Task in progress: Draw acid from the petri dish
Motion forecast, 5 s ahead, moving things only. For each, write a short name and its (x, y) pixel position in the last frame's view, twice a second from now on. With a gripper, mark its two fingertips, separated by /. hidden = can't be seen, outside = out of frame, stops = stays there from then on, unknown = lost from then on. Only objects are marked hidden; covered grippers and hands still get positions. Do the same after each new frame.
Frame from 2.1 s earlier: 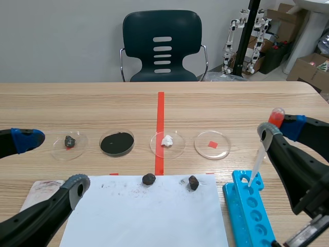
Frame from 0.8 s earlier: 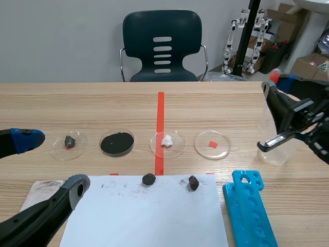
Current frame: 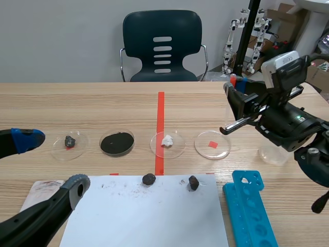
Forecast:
clear plastic dropper with red-taped bulb: (230, 98) (222, 112) (222, 117) (220, 117) stops
robot's right gripper: (229, 87)/(235, 84) (223, 100)/(229, 98) (223, 104)/(229, 102) (220, 102)/(226, 101) (220, 104)/(226, 103) (220, 105)/(226, 103) (220, 105)/(226, 103) (222, 105)/(225, 104) stops

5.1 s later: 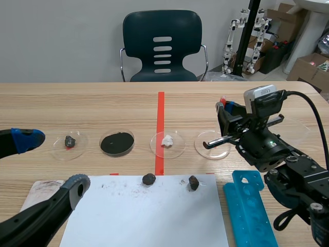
clear plastic dropper with red-taped bulb: (218, 119) (218, 119) (218, 119) (218, 119) (218, 119) (218, 119) (218, 119) (218, 119) (221, 113) (226, 103) (242, 102)
robot's right gripper: (221, 105)/(224, 105) (221, 106)/(224, 105) (220, 106)/(225, 105) (220, 106)/(225, 105) (220, 106)/(225, 105) (220, 106)/(225, 105) (220, 106)/(225, 105) (220, 106)/(225, 105) (220, 106)/(226, 104) (225, 100)/(231, 99) (236, 76)/(243, 73)

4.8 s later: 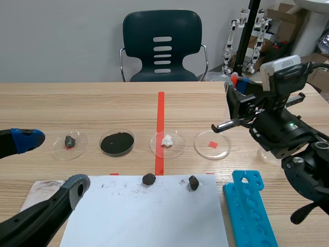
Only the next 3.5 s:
clear plastic dropper with red-taped bulb: (229, 97) (261, 109) (270, 138) (269, 151) (267, 160) (267, 160) (264, 161) (264, 161)
robot's right gripper: (231, 83)/(237, 81) (259, 90)/(268, 88) (279, 121)/(289, 118) (274, 144)/(284, 140) (274, 143)/(284, 140) (274, 143)/(284, 140) (270, 146)/(279, 142) (270, 146)/(279, 142)

